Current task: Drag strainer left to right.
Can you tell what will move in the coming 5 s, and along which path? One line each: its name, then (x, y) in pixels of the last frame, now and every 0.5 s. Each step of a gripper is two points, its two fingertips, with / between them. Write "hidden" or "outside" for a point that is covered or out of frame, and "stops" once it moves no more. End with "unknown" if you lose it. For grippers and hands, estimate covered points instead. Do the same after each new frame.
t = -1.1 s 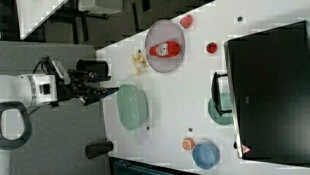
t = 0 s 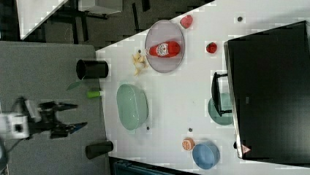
green oval strainer: (132, 106) (132, 106) (132, 106) (133, 107) (136, 107) (142, 106) (149, 106) (160, 104) (170, 104) (178, 104) (185, 103)
black two-finger gripper: (78, 106)/(87, 124) (98, 106)/(104, 123) (118, 106)/(121, 122) (132, 105)/(135, 121) (139, 102)/(142, 120) (145, 100)/(148, 119) (152, 98)/(154, 117) (164, 96)/(166, 116) (175, 95)/(176, 116) (185, 94)/(186, 116) (195, 93)/(196, 116)

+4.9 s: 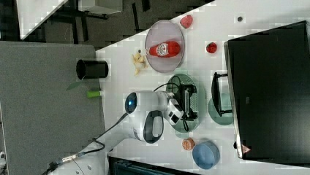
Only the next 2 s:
black two-finger gripper: (193, 93)/(194, 116) (181, 94)/(183, 117) (149, 98)/(155, 120) (117, 101)/(127, 124) (101, 103)/(113, 125)

